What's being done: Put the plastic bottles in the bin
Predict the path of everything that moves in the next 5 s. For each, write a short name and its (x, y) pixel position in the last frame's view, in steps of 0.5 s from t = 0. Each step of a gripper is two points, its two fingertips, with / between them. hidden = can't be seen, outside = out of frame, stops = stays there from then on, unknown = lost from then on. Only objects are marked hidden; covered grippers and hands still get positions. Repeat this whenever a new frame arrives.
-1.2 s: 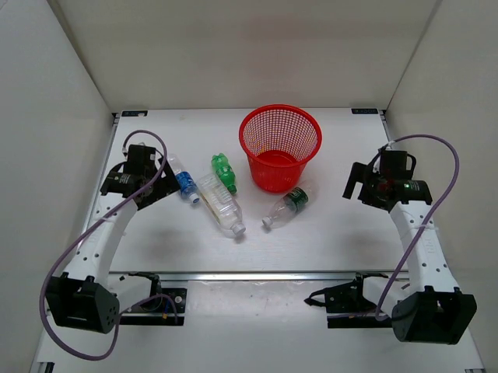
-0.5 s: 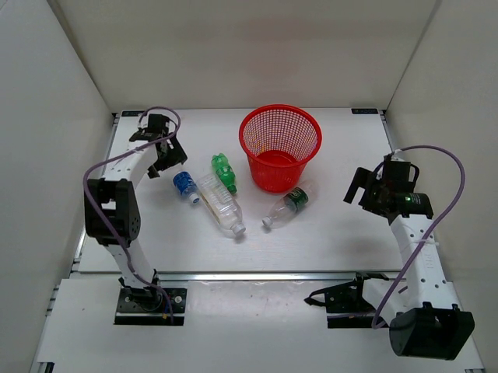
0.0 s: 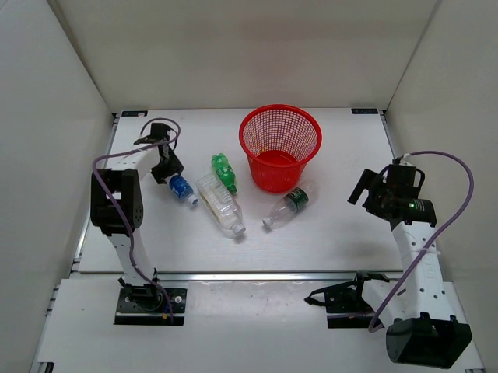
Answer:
clear bottle with blue label: (178, 184) (223, 141) (267, 97) (274, 142) (274, 155) stops
clear bottle with dark green label: (291, 204) (291, 204) (291, 204) (291, 204) (292, 205) (293, 206) (301, 210) (307, 166) (312, 107) (299, 139) (295, 149)
robot's left gripper: (166, 182)/(179, 174) (171, 106)/(189, 98) (244, 65)/(272, 61) (208, 99)/(237, 95) (135, 177)/(163, 164) (139, 190)/(166, 178) (141, 192)/(168, 180) (151, 188)/(178, 176) (173, 209)/(196, 198) (169, 209)/(193, 199) (163, 184)/(188, 174)
robot's right gripper: (351, 198)/(378, 211) (348, 205)/(374, 217) (328, 202)/(351, 213) (310, 198)/(330, 212) (291, 198)/(312, 211) (286, 194)/(307, 208) (295, 198)/(309, 210) (333, 176)/(344, 185) (305, 94)/(320, 95) (263, 105)/(291, 96) (230, 202)/(245, 177)

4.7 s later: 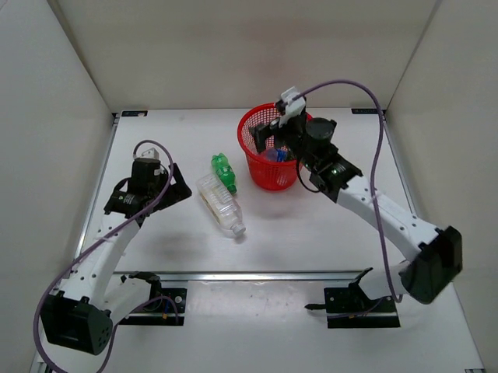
large clear square bottle: (220, 203) (219, 202) (217, 201) (214, 201) (219, 168) (259, 139) (277, 135) (276, 141) stops
small green bottle: (224, 173) (224, 173) (224, 173) (224, 173) (224, 173) (224, 173) (223, 173) (222, 175) (218, 157) (235, 125) (261, 123)
robot's left gripper: (165, 201)/(190, 191) (158, 181)/(184, 171) (152, 187)/(178, 176) (149, 188)/(176, 178) (150, 186)/(176, 175) (194, 179)/(219, 174) (204, 170)/(227, 164) (208, 172)/(231, 166) (209, 171)/(225, 166) (231, 78)/(251, 77) (253, 107)/(272, 113)
robot's right gripper: (249, 127)/(275, 110) (235, 227)/(247, 205) (229, 236)/(244, 218) (230, 227)/(236, 221) (241, 195)/(247, 188) (288, 149)/(297, 145) (278, 153)/(299, 142) (292, 144)/(319, 134) (320, 147)/(350, 142) (324, 158)/(353, 154) (322, 160)/(350, 155)

